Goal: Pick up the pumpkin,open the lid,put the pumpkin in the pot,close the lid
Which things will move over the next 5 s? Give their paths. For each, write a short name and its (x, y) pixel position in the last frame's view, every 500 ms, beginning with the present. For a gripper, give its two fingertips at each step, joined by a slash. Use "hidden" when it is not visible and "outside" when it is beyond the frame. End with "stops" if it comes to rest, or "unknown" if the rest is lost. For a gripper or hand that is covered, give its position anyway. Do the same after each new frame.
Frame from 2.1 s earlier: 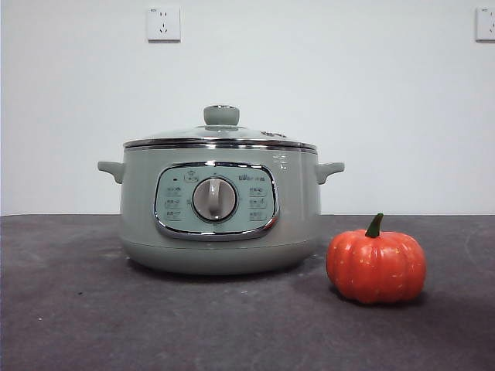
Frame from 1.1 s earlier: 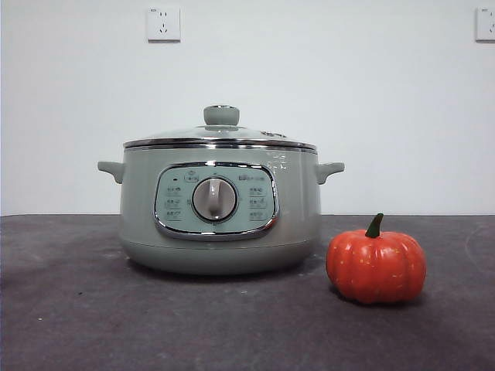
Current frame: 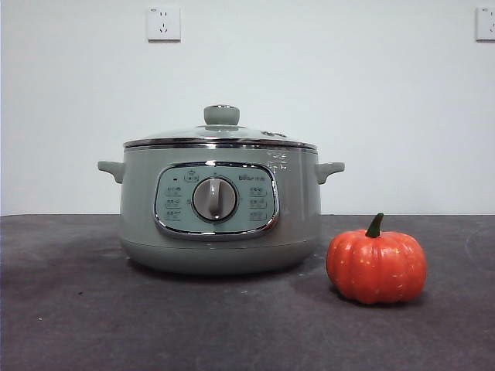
orange pumpkin: (376, 264) (376, 264) (376, 264) (376, 264) (378, 225) (384, 117) hidden hidden hidden hidden hidden
left black gripper: outside outside outside outside outside outside (146, 41)/(187, 10) (194, 104)/(237, 83) (203, 123)/(248, 110) (206, 124)/(249, 116) (209, 123)/(240, 119)
right black gripper: outside outside (374, 103)/(434, 141) (344, 236)/(413, 236) (344, 225)/(421, 215) (355, 111)/(430, 111) outside outside outside outside outside

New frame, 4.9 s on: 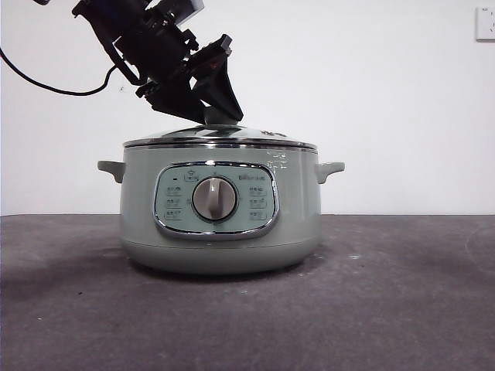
orange pumpkin: hidden hidden hidden (273, 50) (237, 91) hidden hidden hidden hidden hidden hidden
glass pot lid with green knob: (220, 133) (214, 123) (172, 69) (93, 2) hidden hidden hidden (121, 17) (180, 61) (211, 108) (216, 126)
left black gripper: (209, 124)/(241, 119) (202, 112)/(234, 106) (180, 68)/(213, 61) outside outside outside outside outside (167, 41)/(202, 33) (199, 90)/(231, 83) (204, 112)/(236, 107)
right black gripper: outside outside outside (249, 38)/(304, 63) (206, 125)/(258, 137) (193, 189)/(249, 193) (190, 192)/(252, 196) outside outside outside outside

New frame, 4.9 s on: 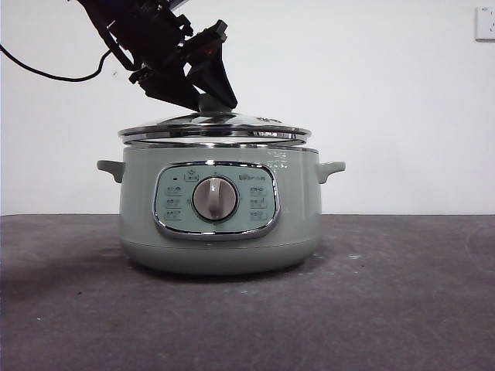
left black gripper: (203, 111)/(235, 106) (208, 114)/(241, 109) (210, 120)/(242, 115) (209, 123)/(242, 118) (200, 109)/(235, 101) (163, 51)/(207, 29) outside outside outside outside outside

